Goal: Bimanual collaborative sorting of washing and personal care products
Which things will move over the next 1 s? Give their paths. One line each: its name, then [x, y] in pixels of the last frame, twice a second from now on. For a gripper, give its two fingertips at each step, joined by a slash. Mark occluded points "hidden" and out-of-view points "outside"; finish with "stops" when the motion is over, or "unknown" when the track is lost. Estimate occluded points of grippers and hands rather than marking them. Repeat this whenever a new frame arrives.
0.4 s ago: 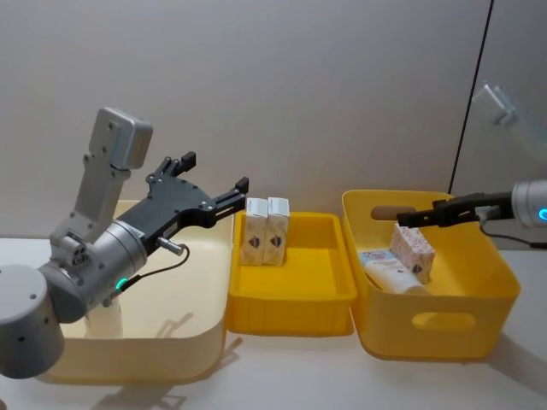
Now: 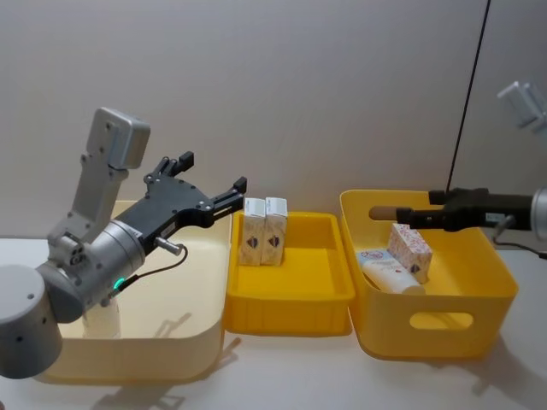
robot's right gripper: [400, 213]/[431, 194] [396, 223]/[422, 196] [377, 262]/[401, 221]

